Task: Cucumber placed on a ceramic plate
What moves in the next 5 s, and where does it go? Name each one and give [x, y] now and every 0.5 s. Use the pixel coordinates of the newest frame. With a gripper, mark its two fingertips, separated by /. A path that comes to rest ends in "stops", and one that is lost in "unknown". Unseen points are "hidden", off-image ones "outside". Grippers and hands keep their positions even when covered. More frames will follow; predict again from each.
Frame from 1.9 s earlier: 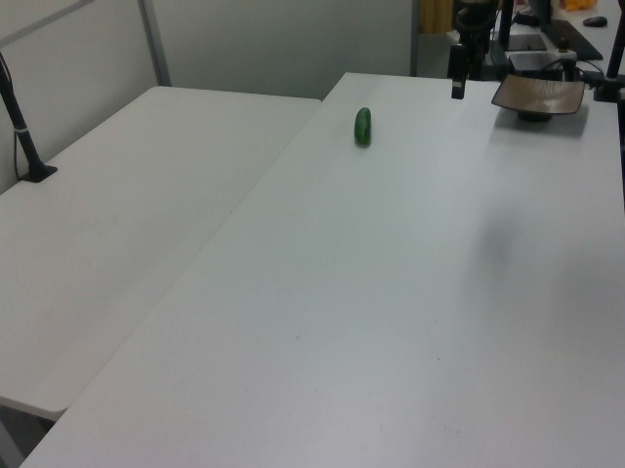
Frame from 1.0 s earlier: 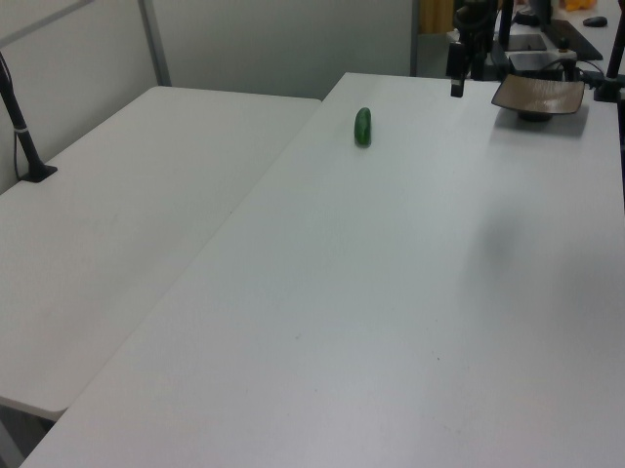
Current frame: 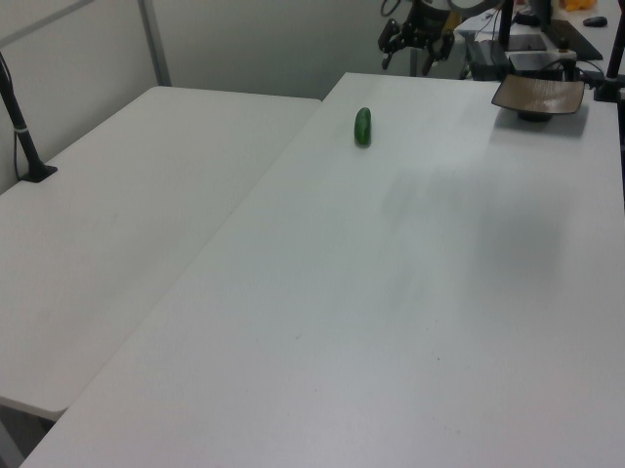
gripper: [424, 73]/[388, 68] [403, 87]/[371, 74] [388, 112]/[358, 98] [381, 133]/[352, 120] [380, 139]/[350, 127] [379, 138]/[350, 126] [379, 138]/[351, 125] [378, 138]/[351, 126] [377, 140]/[352, 131] [375, 142]/[354, 135] [374, 142]/[355, 136]

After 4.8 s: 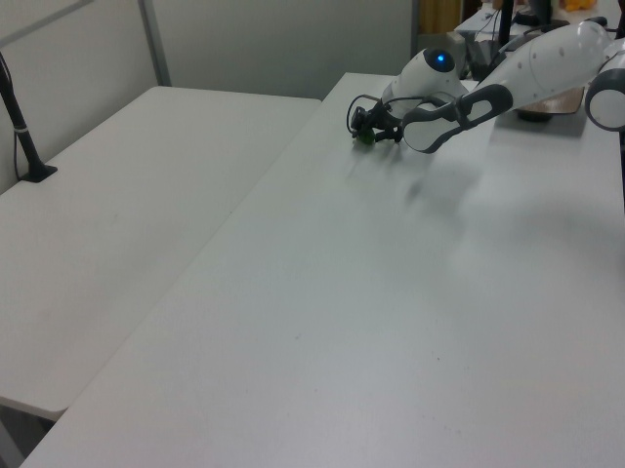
green cucumber: [364, 126] [364, 126] [363, 125] [366, 111] [387, 89] [420, 86] [463, 78] [501, 79] [525, 91] [531, 97] [536, 97]
gripper: [374, 142]/[355, 135] [372, 141]/[355, 136] [369, 140]/[354, 135] [370, 124]/[355, 118] [396, 103]/[381, 99] [429, 101]/[413, 100] [477, 82]/[462, 85] [519, 84]/[506, 90] [541, 87]/[528, 94] [549, 84]/[526, 97] [544, 58]/[520, 66]

